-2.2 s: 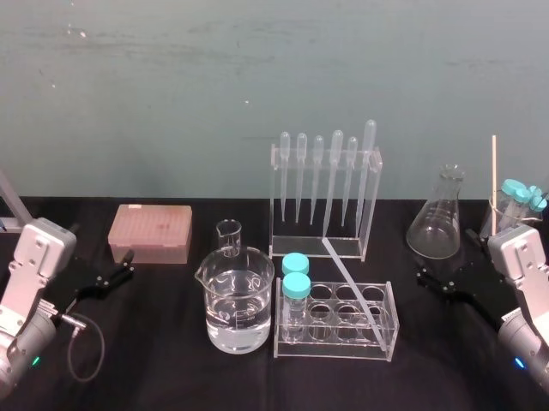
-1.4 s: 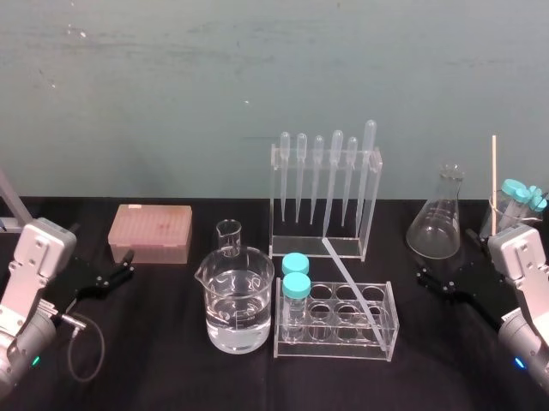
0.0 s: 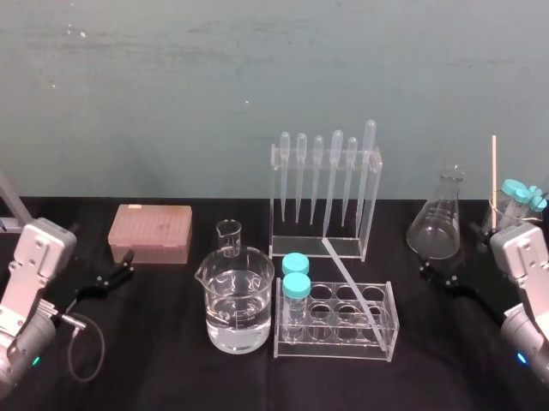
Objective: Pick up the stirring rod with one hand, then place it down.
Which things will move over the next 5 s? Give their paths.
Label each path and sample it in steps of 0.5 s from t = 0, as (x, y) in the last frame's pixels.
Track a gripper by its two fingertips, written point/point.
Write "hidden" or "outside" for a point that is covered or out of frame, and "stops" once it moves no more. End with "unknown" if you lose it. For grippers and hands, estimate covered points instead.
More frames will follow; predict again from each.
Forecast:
translucent white stirring rod: (355, 294) (355, 294) (355, 294) (355, 294) (355, 294) (355, 294) (355, 294) (356, 293) (357, 291) (359, 286) (357, 262)
robot's right gripper: (419, 250)/(467, 226) (423, 186)/(480, 151) (348, 216)/(396, 166) (326, 251)/(362, 211) (318, 273)/(350, 236) (320, 278)/(351, 241) (321, 278)/(352, 241) (325, 272)/(346, 245) (334, 263)/(341, 255) (338, 262)/(340, 258) (341, 234)/(344, 231)

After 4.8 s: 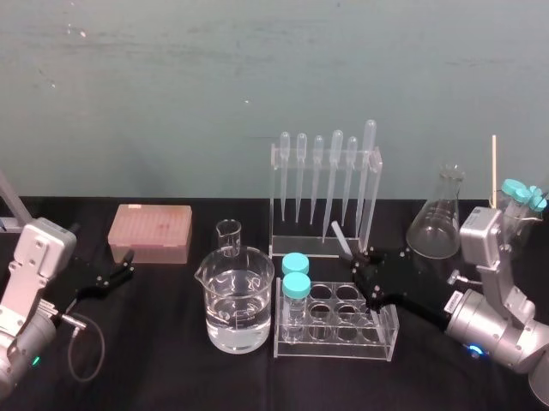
translucent white stirring rod: (359, 282) (354, 232) (366, 228) (379, 223) (386, 221) stops
robot's right gripper: (340, 254)/(343, 251) (341, 202)/(344, 199) (374, 193)/(378, 189) stops

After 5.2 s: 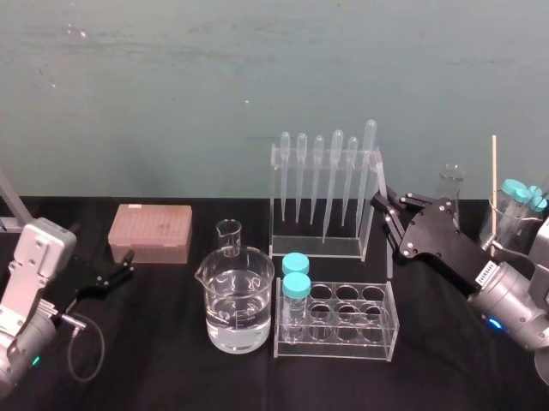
translucent white stirring rod: (386, 221) (386, 221) (386, 221) (386, 221) (386, 221) (388, 223) (380, 240) (366, 263) (362, 274) (358, 286) (357, 289)
robot's right gripper: (374, 194)/(378, 190) (374, 194)/(378, 190) (374, 194)/(378, 190) (374, 194)/(378, 190) (374, 194)/(378, 190) (375, 194)/(378, 191) (367, 216)/(371, 212) (349, 237)/(352, 234) (341, 249)/(344, 245) (336, 262)/(338, 258) (335, 265)/(338, 261)

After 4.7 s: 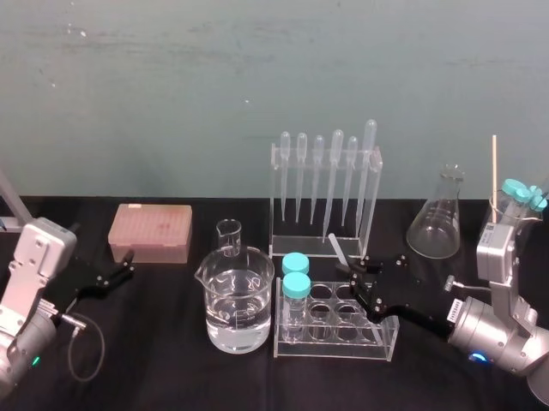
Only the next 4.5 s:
robot's right gripper: (335, 265)/(337, 261) (335, 264)/(338, 260) (327, 270)/(340, 250) (321, 280)/(346, 241) (313, 240)/(341, 194) (360, 188)/(401, 150) (396, 238)/(435, 216) stops

